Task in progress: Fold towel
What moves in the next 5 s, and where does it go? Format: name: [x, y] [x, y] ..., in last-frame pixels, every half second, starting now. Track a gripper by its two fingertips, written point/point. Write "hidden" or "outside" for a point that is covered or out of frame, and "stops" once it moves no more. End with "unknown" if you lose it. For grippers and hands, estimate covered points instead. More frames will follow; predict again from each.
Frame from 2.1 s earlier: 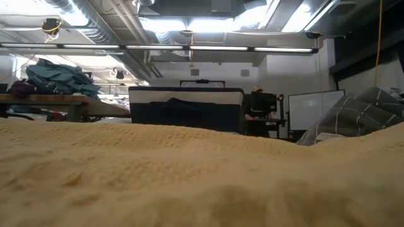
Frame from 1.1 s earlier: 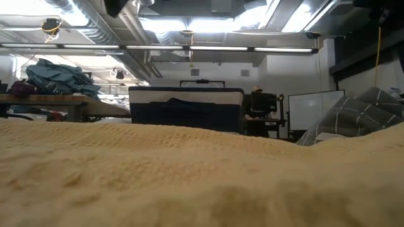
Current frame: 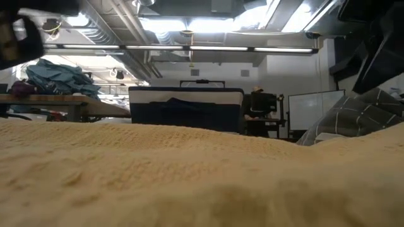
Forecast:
yellow towel: [202, 178] [202, 178] [201, 179] [201, 180] [201, 180] [201, 180] [204, 179] [221, 174] [229, 167] stops
robot's left gripper: [77, 13]/[77, 13] [41, 119]/[41, 119] [98, 138]/[98, 138] [140, 136]/[140, 136] [137, 63]/[137, 63] outside [38, 189]/[38, 189] [102, 165]/[102, 165] [132, 126]/[132, 126] [154, 76]/[155, 75] [144, 53]/[139, 33]
robot's right gripper: [355, 82]/[346, 90] [371, 113]/[360, 119] outside/[395, 159] outside/[393, 158] [338, 128]/[330, 140] [308, 143]/[306, 150] [334, 152]/[330, 159] [343, 155]/[338, 162] [330, 143]/[323, 149] [331, 96]/[316, 102] [368, 110]/[343, 112]

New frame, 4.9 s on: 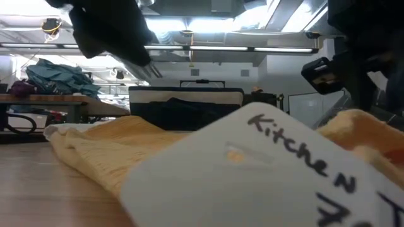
yellow towel: [230, 165] [230, 165] [230, 165] [230, 165] [235, 166] [239, 168] [243, 169] [247, 169] [247, 169] [247, 169] [241, 167]
robot's left gripper: [147, 60]/[147, 43] [146, 71]/[121, 55] [144, 102]/[105, 106] [130, 102]/[74, 114] [154, 157]/[116, 185] [182, 163]/[162, 187] [164, 167]/[140, 192] [166, 169]/[142, 193] [165, 169]/[142, 193] [165, 169]/[142, 193] [157, 175]/[146, 185]
robot's right gripper: [377, 107]/[351, 112] [367, 112]/[340, 110] [368, 112]/[341, 110] [366, 127]/[340, 121] [338, 134]/[316, 126] [341, 138]/[319, 131] [367, 155]/[344, 149] [318, 133]/[302, 126] [363, 146]/[343, 141] [367, 159]/[345, 154] [361, 156]/[352, 154]

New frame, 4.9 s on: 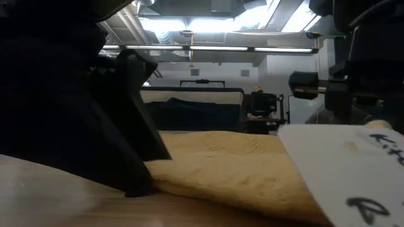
yellow towel: [246, 169] [219, 149] [197, 122] [189, 115] [189, 115] [189, 115] [186, 115] [177, 115] [177, 115] [169, 107] [157, 95]
robot's left gripper: [161, 172]/[144, 190] [119, 168]/[118, 169] [120, 123]/[119, 123] [120, 123]/[119, 122] [120, 123]/[119, 122] [120, 124]/[119, 123] [120, 124]/[119, 123] [119, 128]/[117, 127] [117, 127]/[117, 127] [130, 102]/[130, 102] [78, 70]/[78, 70]
robot's right gripper: [357, 156]/[340, 152] outside outside outside/[381, 116] outside outside outside outside/[396, 121] outside [392, 67]/[391, 67] [309, 52]/[309, 52]

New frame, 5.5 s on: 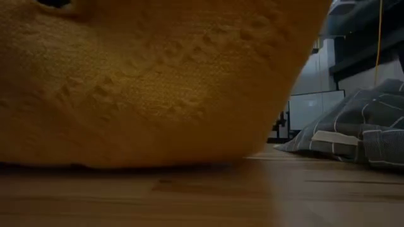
yellow towel: [145, 82] [124, 83] [118, 85] [109, 89] [98, 94] [98, 96] [83, 126] [79, 134] [79, 134] [83, 142] [92, 153]
robot's left gripper: [76, 13]/[76, 13] [88, 7]/[88, 7] [77, 1]/[77, 1] outside outside outside outside outside outside outside outside
robot's right gripper: [228, 31]/[228, 31] [196, 21]/[196, 21] [173, 41]/[173, 41] [161, 51]/[161, 51] [133, 73]/[133, 73] [122, 70]/[126, 73] [105, 24]/[111, 30] [183, 65]/[177, 71] [159, 75]/[155, 82] [160, 101]/[157, 104] [164, 103]/[161, 107]

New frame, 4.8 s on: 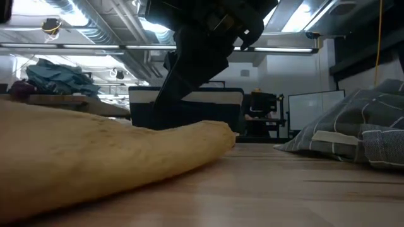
yellow towel: [88, 154] [98, 150] [98, 150] [98, 150] [98, 151] [98, 151] [104, 152] [109, 154] [108, 155] [110, 157] [119, 157]
robot's left gripper: outside [11, 146]/[11, 146] [45, 43]/[45, 43] [40, 15]/[40, 15] [43, 16]/[43, 16] [42, 15]/[42, 15] [42, 15]/[42, 15] [26, 0]/[26, 0] outside [20, 1]/[20, 1] [21, 8]/[21, 8]
robot's right gripper: [161, 101]/[157, 105] [172, 110]/[167, 113] [147, 97]/[145, 99] [151, 101]/[153, 108] [157, 134]/[159, 139] [157, 133]/[160, 138] [177, 135]/[177, 143] [177, 149]/[176, 156] [171, 148]/[171, 149] [188, 143]/[188, 143] [205, 125]/[205, 125]

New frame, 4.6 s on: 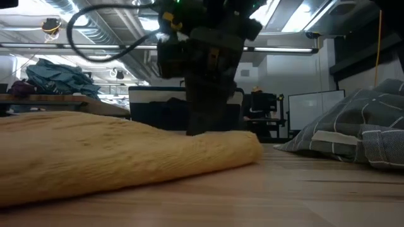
yellow towel: [111, 157] [121, 157] [122, 155] [136, 149] [169, 146] [170, 146] [170, 146] [170, 147] [171, 147] [201, 151] [218, 156]
robot's left gripper: [20, 1]/[20, 1] [20, 7]/[20, 7] [21, 8]/[21, 8] [21, 8]/[21, 8] [36, 16]/[36, 16] [91, 54]/[91, 54] [122, 73]/[127, 71] [89, 100]/[94, 104] [67, 131]/[71, 133] [16, 159]/[17, 160] outside
robot's right gripper: [189, 135]/[189, 135] [211, 127]/[211, 127] [199, 113]/[199, 113] [211, 111]/[211, 111] [221, 113]/[222, 112] [207, 110]/[208, 109] [228, 115]/[227, 115] [219, 109]/[220, 107] [224, 117]/[225, 117] [234, 133]/[233, 131] [229, 132]/[227, 130]

